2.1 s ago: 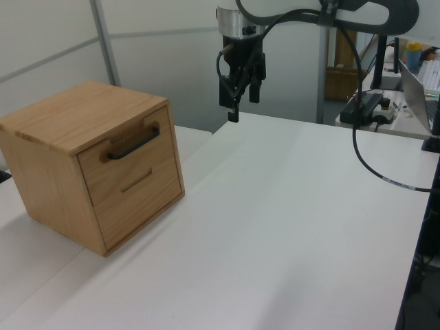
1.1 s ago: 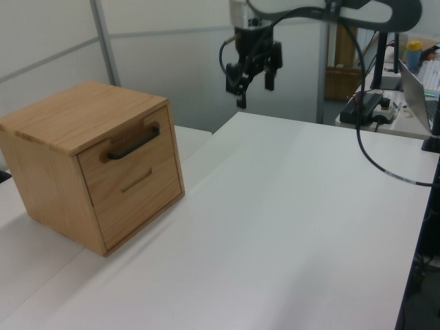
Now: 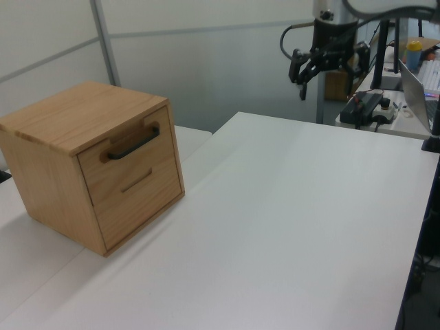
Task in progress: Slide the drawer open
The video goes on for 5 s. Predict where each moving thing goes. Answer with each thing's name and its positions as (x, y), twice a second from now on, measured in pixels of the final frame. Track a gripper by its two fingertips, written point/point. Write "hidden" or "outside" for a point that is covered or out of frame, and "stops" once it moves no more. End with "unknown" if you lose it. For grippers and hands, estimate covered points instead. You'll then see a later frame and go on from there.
wooden drawer with black handle: (126, 154) (126, 154) (126, 154) (126, 154) (126, 154) (126, 154) (126, 154) (127, 154) (131, 156) (139, 161) (145, 165)
gripper: (347, 91)/(305, 97) (307, 116)/(269, 106) (254, 135)/(222, 117) (204, 145)/(176, 123) (170, 155)/(146, 131) (162, 156)/(138, 132) (154, 152)/(140, 140) (147, 145)/(142, 140) (153, 146)/(147, 142) (167, 150)/(161, 146) (182, 154)/(175, 151)

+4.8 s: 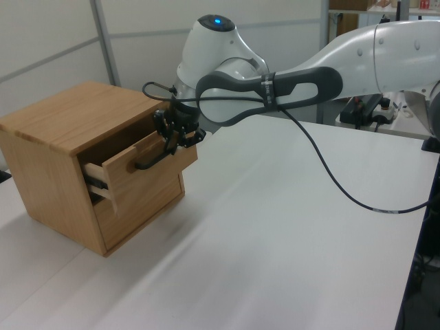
wooden drawer with black handle: (142, 163) (148, 166) (157, 171) stops
gripper: (174, 151)/(167, 148) (190, 157)/(183, 154) (209, 161)/(202, 160) (218, 157)/(211, 155) (223, 148)/(217, 147) (228, 121)/(201, 120) (242, 101)/(208, 111) (244, 105)/(224, 125) (249, 112)/(234, 132) (252, 113)/(236, 130) (256, 109)/(238, 126)

